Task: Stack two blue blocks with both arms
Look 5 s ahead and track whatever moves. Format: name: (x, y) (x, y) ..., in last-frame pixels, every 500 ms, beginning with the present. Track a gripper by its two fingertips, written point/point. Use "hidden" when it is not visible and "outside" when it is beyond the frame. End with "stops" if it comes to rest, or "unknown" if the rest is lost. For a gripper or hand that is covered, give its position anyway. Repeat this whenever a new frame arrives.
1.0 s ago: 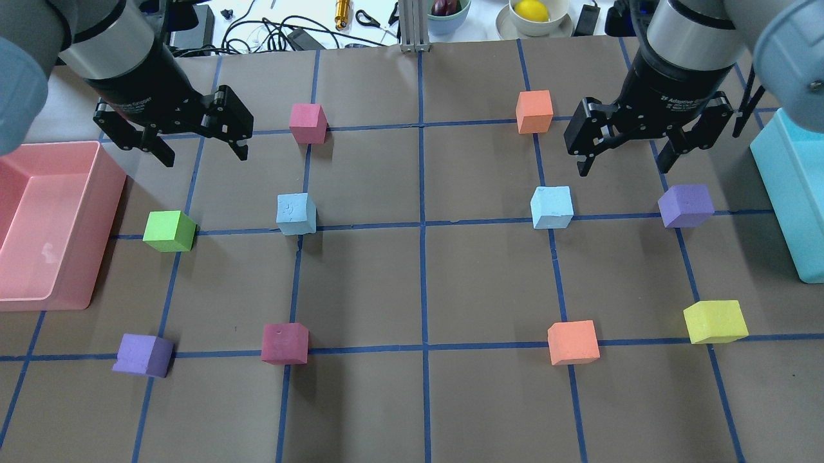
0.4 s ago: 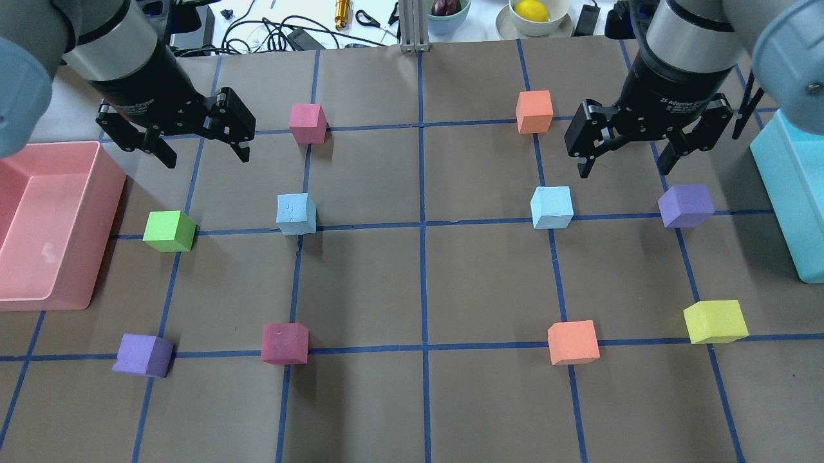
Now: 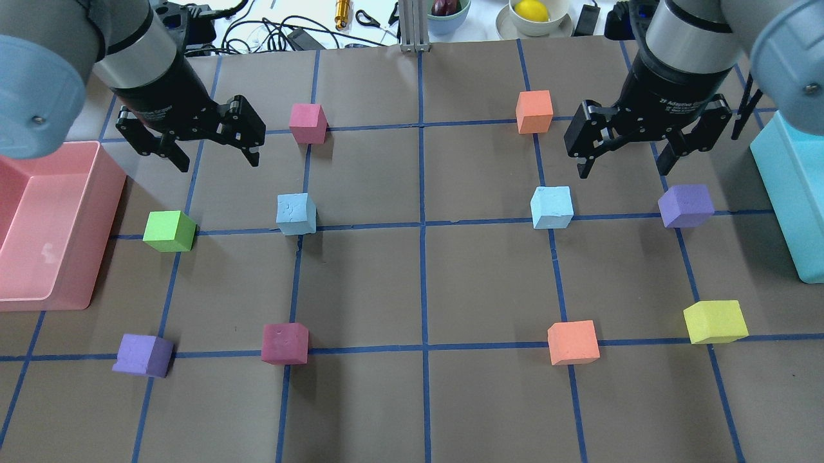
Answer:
light blue block: (296, 213) (296, 213) (296, 213) (296, 213) (296, 213) (296, 213) (297, 212) (297, 210) (298, 208) (298, 198) (304, 188)
light blue block: (551, 207) (551, 207) (551, 207) (551, 207) (551, 207) (550, 204) (529, 203) (485, 209) (441, 215) (423, 220) (422, 216)
robot's left gripper: (191, 168)/(255, 162) (225, 172)/(280, 167) (255, 193)/(303, 189) (271, 212)/(316, 208) (277, 221)/(320, 218) (277, 221)/(320, 218) (278, 217)/(321, 214) (286, 218)/(314, 216) (287, 215)/(311, 213) (287, 198)/(311, 197) (293, 187)/(318, 186)
robot's right gripper: (584, 173)/(656, 170) (576, 175)/(645, 174) (550, 162)/(606, 160) (537, 182)/(586, 180) (531, 202)/(577, 201) (534, 206)/(566, 206) (519, 188)/(547, 189) (454, 195)/(482, 197) (418, 212)/(445, 213) (412, 216)/(439, 219) (403, 206)/(447, 210)

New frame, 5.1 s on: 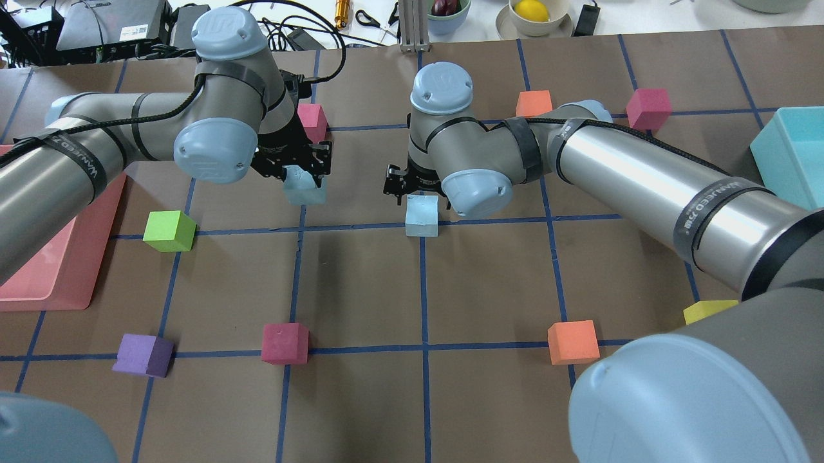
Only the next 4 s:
light blue block: (305, 185) (322, 185) (361, 182) (395, 190) (416, 200) stops
robot's left gripper: (293, 186)/(319, 184) (306, 187)/(332, 184) (348, 182)/(375, 178) (387, 189)/(413, 186) (404, 201)/(430, 197) (404, 205)/(434, 201) (385, 180)/(434, 173) (300, 117)/(355, 114) (176, 98)/(243, 96)
robot's right gripper: (404, 201)/(449, 205) (448, 167)/(497, 172) (512, 156)/(569, 159) (559, 152)/(622, 152) (566, 150)/(631, 149) (576, 148)/(642, 147) (583, 146)/(650, 144) (586, 156)/(656, 155) (586, 155)/(656, 154)

